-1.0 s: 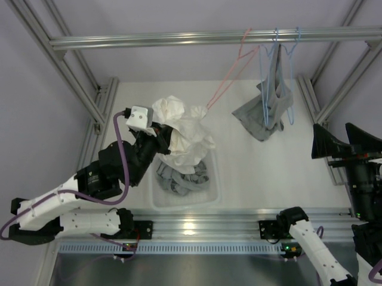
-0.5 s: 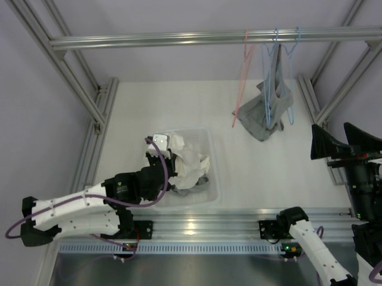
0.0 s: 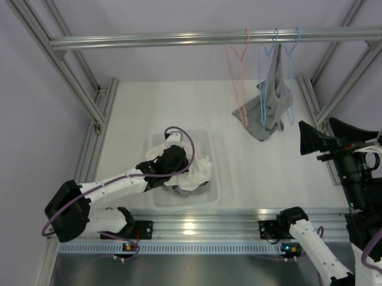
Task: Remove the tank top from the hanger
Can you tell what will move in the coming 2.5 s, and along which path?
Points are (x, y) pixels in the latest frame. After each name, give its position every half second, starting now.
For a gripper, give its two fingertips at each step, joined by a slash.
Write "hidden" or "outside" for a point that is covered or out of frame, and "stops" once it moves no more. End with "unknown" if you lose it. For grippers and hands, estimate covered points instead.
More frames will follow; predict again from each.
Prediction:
robot's left gripper: (186, 161)/(187, 161) (190, 157)/(192, 157) (165, 139)/(187, 139) (118, 123)/(138, 112) (87, 144)/(109, 132) (96, 148)/(118, 138)
robot's right gripper: (302, 121)/(329, 117) (299, 121)/(326, 116) (289, 117)/(315, 113) (283, 121)/(309, 119) (280, 136)/(307, 136) (286, 136)/(314, 139)

